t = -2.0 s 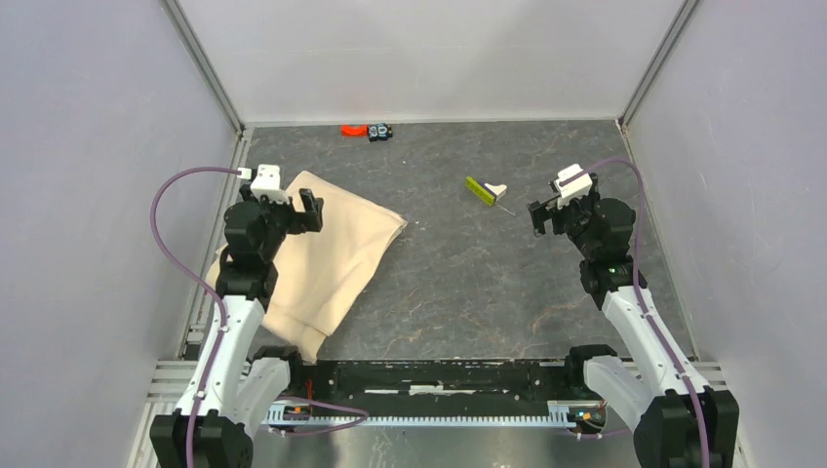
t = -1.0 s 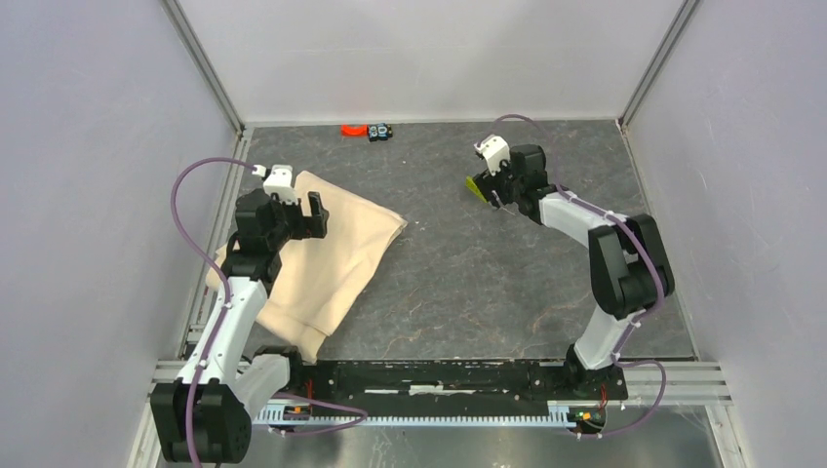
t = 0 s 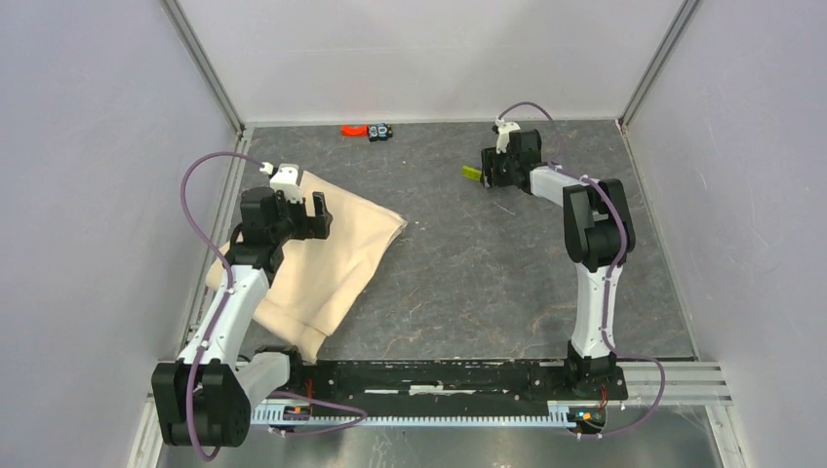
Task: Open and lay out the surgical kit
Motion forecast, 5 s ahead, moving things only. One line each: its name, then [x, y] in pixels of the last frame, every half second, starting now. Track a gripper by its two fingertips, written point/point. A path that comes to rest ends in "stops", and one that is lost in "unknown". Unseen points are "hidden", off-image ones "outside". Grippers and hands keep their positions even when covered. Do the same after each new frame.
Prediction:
beige cloth wrap: [313, 261] [313, 261] [313, 261] [313, 261] [313, 261] [313, 261] [324, 254] [358, 237] [418, 220] [432, 199] [438, 187]
green and white block piece: [483, 176] [485, 149] [488, 140] stops
robot's left gripper: [296, 213]/[330, 216] [291, 204]/[326, 208] [279, 212]/[316, 214] [225, 243]/[266, 240] [203, 288]/[241, 275] [218, 295]/[248, 277] [239, 273]/[269, 261] [282, 224]/[312, 222] [354, 187]/[382, 189] [373, 163]/[400, 163] [378, 151]/[405, 148]
robot's right gripper: [481, 180]/[500, 176] [483, 150]/[503, 148] [486, 153]/[514, 150] [469, 158]/[498, 143] [395, 197]/[413, 173] [373, 213]/[388, 194] [368, 225]/[382, 211] [411, 231]/[427, 217] [466, 236]/[486, 223] [476, 216]/[498, 206] [479, 201]/[502, 192]

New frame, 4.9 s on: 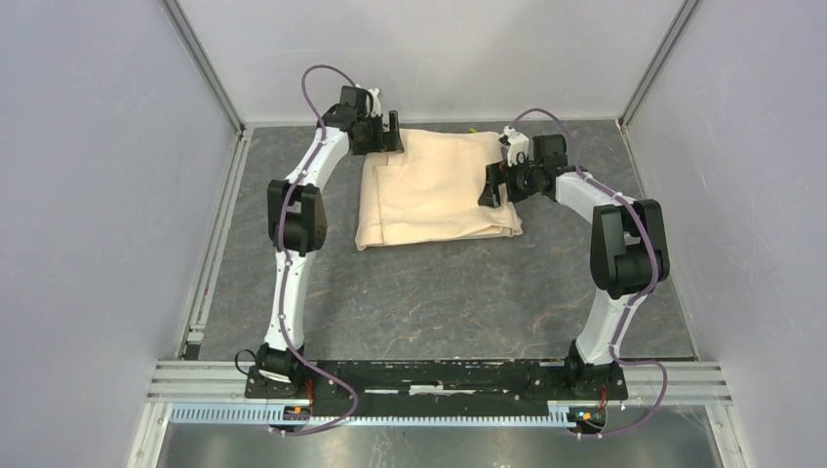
beige cloth wrap: [438, 187] [438, 187] [438, 187] [438, 187] [438, 187] [438, 187] [459, 182] [494, 175] [503, 186] stops
robot's left gripper: [378, 153]/[405, 150] [375, 147]/[402, 145] [326, 130]/[359, 131] [282, 199]/[315, 196] [284, 204]/[317, 203] [284, 203]/[317, 203] [289, 196]/[321, 200] [350, 177]/[378, 194] [443, 185]/[463, 212] [501, 214]/[512, 246] [502, 221]/[505, 232]
robot's right gripper: [478, 201]/[502, 192] [488, 182]/[514, 168] [446, 188]/[466, 156] [402, 252]/[406, 217] [402, 240]/[405, 217] [402, 226]/[403, 225] [456, 169]/[456, 169] [630, 183]/[630, 183] [642, 230]/[685, 229] [627, 224]/[667, 221] [620, 227]/[659, 223]

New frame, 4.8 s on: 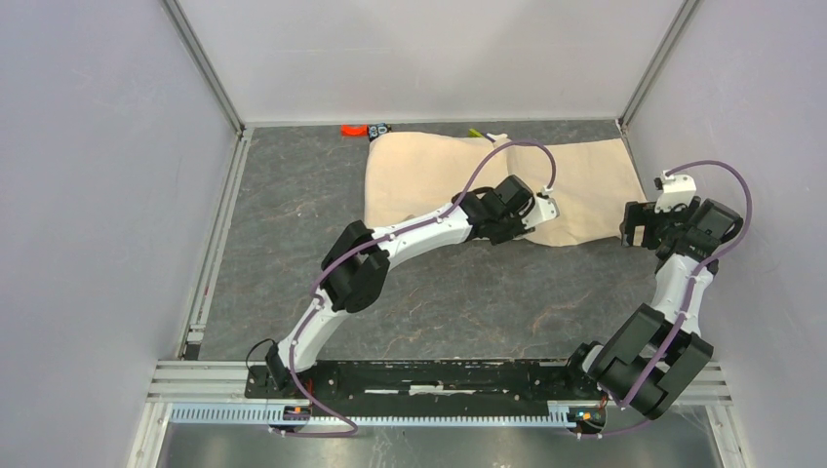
beige cloth wrap: [504, 189] [504, 189] [502, 189] [458, 192] [430, 194] [430, 194] [430, 194] [430, 194] [430, 195] [433, 203] [435, 211]
robot's left gripper: [500, 221]/[505, 235] [504, 226]/[504, 226] [429, 152]/[429, 152] [192, 226]/[224, 217] [231, 191]/[267, 188] [348, 131]/[373, 131] [373, 151]/[387, 147] [380, 148]/[383, 147] [385, 137]/[385, 137] [382, 213]/[382, 213] [376, 249]/[376, 249]
robot's right gripper: [622, 225]/[661, 221] [617, 228]/[656, 224] [604, 225]/[640, 219] [580, 219]/[614, 210] [564, 205]/[597, 192] [520, 175]/[547, 163] [518, 176]/[546, 164] [519, 179]/[546, 168] [521, 183]/[549, 171] [516, 172]/[541, 151] [465, 211]/[473, 180]

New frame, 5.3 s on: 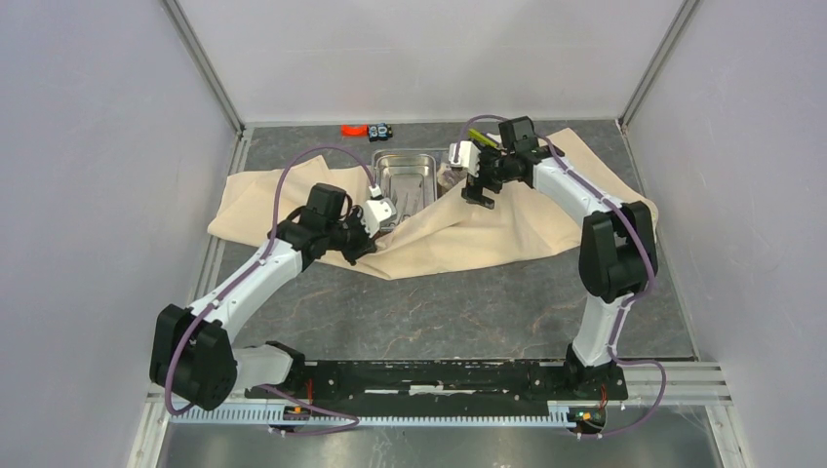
beige cloth wrap: [435, 211] [435, 211] [435, 212] [433, 215] [433, 226] [433, 231] stops
robot's left gripper: [376, 248]/[376, 248] [375, 248]/[375, 248] [373, 245]/[373, 245] [365, 244]/[365, 244] [346, 287]/[347, 292] [325, 274]/[335, 304] [324, 217]/[352, 227] [319, 237]/[347, 247] [281, 244]/[306, 254] [310, 222]/[336, 231] [321, 229]/[327, 231]
robot's right gripper: [467, 201]/[471, 167] [465, 200]/[461, 172] [467, 194]/[467, 193] [486, 208]/[486, 208] [505, 279]/[505, 276] [514, 279]/[521, 249] [524, 228]/[546, 208] [529, 223]/[550, 204] [547, 231]/[568, 213] stops

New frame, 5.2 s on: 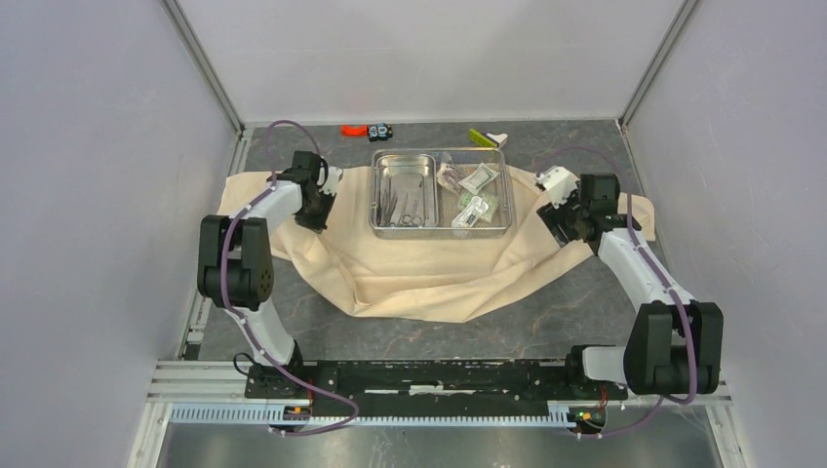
beige cloth wrap: [433, 235] [433, 235] [433, 235] [433, 235] [430, 235] [431, 251] [434, 268] [441, 268] stops
robot's left gripper: [320, 230]/[320, 230] [320, 220]/[320, 220] [322, 221]/[322, 221] [321, 221]/[321, 221] [298, 227]/[298, 227] [272, 291]/[272, 291] [252, 321]/[265, 335] [267, 241]/[299, 261] [313, 194]/[340, 198] [325, 200]/[349, 200] [324, 200]/[349, 200]
robot's right gripper: [556, 231]/[578, 215] [569, 228]/[591, 223] [560, 228]/[576, 227] [567, 221]/[567, 221] [601, 215]/[601, 215] [623, 256]/[623, 256] [631, 299]/[642, 290] [614, 254]/[645, 232] [550, 200]/[573, 186] [540, 200]/[560, 186] [541, 221]/[564, 205]

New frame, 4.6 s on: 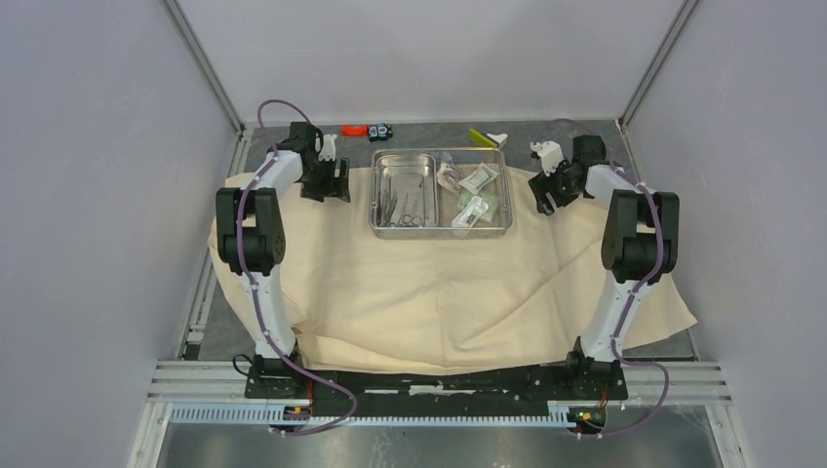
robot's left gripper: [326, 200]/[350, 200] [324, 197]/[348, 197] [324, 197]/[348, 198] [323, 196]/[347, 196] [323, 196]/[347, 196] [323, 195]/[347, 196] [323, 195]/[347, 196] [308, 197]/[332, 195] [317, 194]/[340, 191] [344, 193]/[365, 194] [350, 194]/[355, 195]
robot's right gripper: [539, 210]/[558, 196] [543, 221]/[568, 205] [548, 200]/[574, 188] [550, 185]/[576, 174] [583, 165]/[615, 158] [592, 185]/[621, 178] [597, 171]/[627, 163] [592, 174]/[623, 166] [520, 174]/[548, 163] [511, 187]/[536, 179] [520, 183]/[531, 179]

